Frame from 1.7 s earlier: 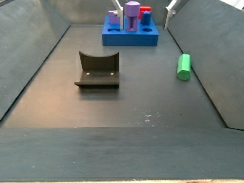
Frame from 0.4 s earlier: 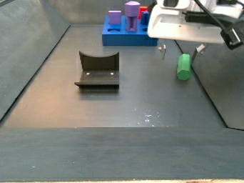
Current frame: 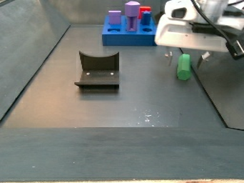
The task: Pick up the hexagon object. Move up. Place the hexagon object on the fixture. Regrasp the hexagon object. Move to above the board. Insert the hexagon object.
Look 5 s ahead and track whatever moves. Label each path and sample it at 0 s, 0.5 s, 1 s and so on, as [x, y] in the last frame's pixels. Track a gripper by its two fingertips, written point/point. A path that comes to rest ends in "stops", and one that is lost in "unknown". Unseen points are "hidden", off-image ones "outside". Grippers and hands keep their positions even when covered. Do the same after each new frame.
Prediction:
green hexagonal peg: [184, 67] [184, 67] [183, 66] [177, 64] [178, 63] [179, 60] [181, 55] [183, 44] [186, 32] [190, 19] [190, 7]
gripper: [171, 66]/[197, 69] [171, 67]/[196, 70] [163, 71]/[188, 75] [171, 72]/[182, 74] [170, 73]/[181, 74] [171, 71]/[182, 73] [174, 62]/[186, 63] [175, 54]/[188, 55] [179, 41]/[193, 43] [184, 25]/[199, 27] [179, 16]/[193, 18]

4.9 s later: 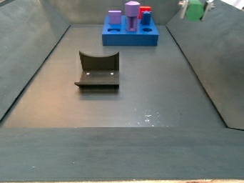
green hexagonal peg: [193, 8] [178, 5] [164, 4] [153, 6] [142, 8] [129, 11] [114, 12] [102, 13] [98, 24] [99, 47] [100, 64]
gripper: [182, 17]/[196, 19] [167, 14]/[181, 15] [154, 12]/[168, 14] [143, 15]/[156, 16] [132, 19]/[147, 20] [118, 22]/[133, 22] [104, 23]/[120, 23] [94, 24]/[110, 24] [91, 39]/[106, 39] [92, 61]/[105, 61] [84, 74]/[111, 73]

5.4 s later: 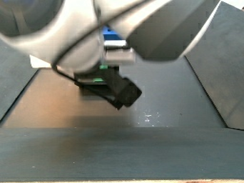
gripper: [81, 63]/[110, 62] [77, 43]/[109, 42] [78, 12]/[110, 10] [80, 6]/[111, 4] [80, 8]/[112, 5] [80, 8]/[113, 5] [80, 6]/[114, 5] [80, 5]/[114, 3] [79, 5]/[114, 2] [83, 24]/[116, 21] [86, 45]/[116, 42]

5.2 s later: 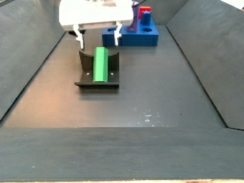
green hexagonal peg: [101, 65] [100, 64] [100, 64] [103, 47] [107, 26] [110, 9] [114, 0] hidden hidden hidden hidden
gripper: [87, 51]/[116, 48] [87, 62]/[114, 60] [95, 61]/[107, 60] [98, 43]/[111, 42] [102, 22]/[115, 21] outside outside outside outside outside outside

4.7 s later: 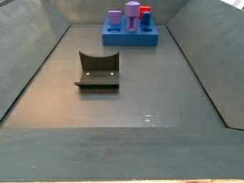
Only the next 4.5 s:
green hexagonal peg: hidden hidden hidden [152, 2] [147, 8] [147, 12] [150, 14] [151, 15] [150, 16] [149, 16]
gripper: outside outside outside outside [141, 5]/[150, 5] [142, 8]/[151, 8] [145, 9]/[155, 9] [146, 11]/[155, 12] [145, 11]/[154, 12] [144, 13]/[152, 15]

